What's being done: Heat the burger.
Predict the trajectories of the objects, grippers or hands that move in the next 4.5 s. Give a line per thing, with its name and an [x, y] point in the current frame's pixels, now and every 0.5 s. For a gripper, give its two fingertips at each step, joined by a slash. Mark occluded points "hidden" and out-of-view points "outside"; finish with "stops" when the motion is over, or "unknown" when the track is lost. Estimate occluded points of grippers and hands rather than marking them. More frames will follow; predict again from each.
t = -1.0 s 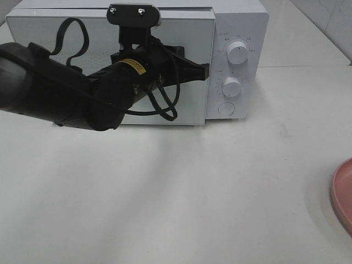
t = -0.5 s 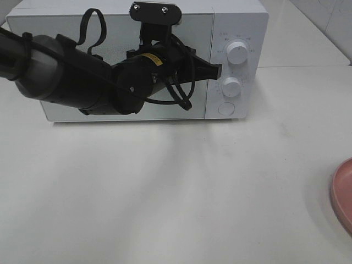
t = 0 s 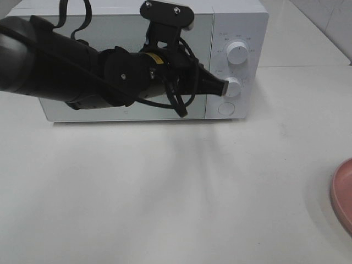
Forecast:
black robot gripper: [224, 92]/[227, 84] [215, 138]/[220, 127] [178, 191]/[185, 181] [101, 161]/[109, 152] [45, 134]/[52, 125] outside outside outside outside outside

